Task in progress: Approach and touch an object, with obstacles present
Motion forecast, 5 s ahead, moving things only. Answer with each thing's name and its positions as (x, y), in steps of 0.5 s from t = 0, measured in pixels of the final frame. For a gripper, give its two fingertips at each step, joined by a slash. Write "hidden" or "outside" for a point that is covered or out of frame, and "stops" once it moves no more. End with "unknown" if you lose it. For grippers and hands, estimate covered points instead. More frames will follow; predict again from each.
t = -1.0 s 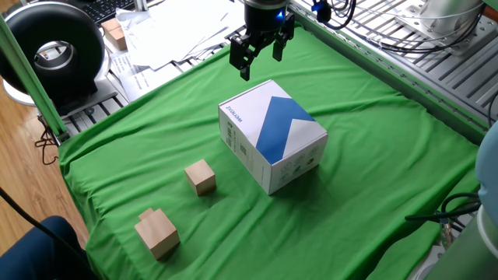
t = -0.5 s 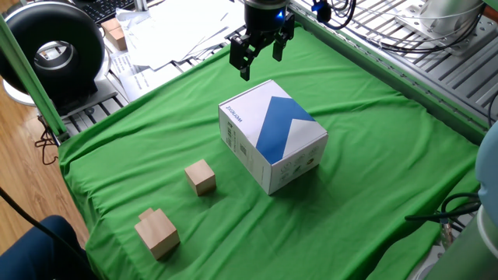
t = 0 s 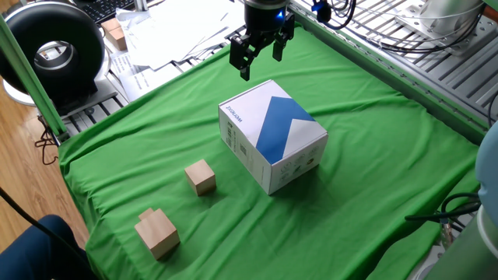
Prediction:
gripper: (246, 78)/(276, 61) (260, 78)/(260, 77) (259, 82)/(260, 82) (253, 90)/(253, 90) (241, 104)/(242, 104) (243, 104)/(244, 104) (240, 105)/(240, 104) (236, 102)/(237, 101) (234, 102)/(235, 101) (225, 116)/(226, 116) (216, 132)/(217, 131)

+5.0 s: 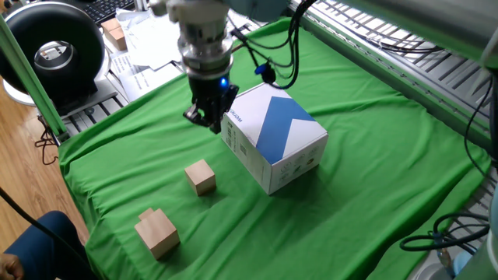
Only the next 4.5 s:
gripper: (216, 132)/(217, 131) (213, 143)/(214, 142) (212, 149)/(212, 148) (209, 154)/(209, 153) (207, 158)/(208, 157) (204, 163)/(204, 162) (200, 169)/(200, 168) (209, 141)/(210, 140) (216, 117)/(217, 116) (219, 103)/(220, 102)

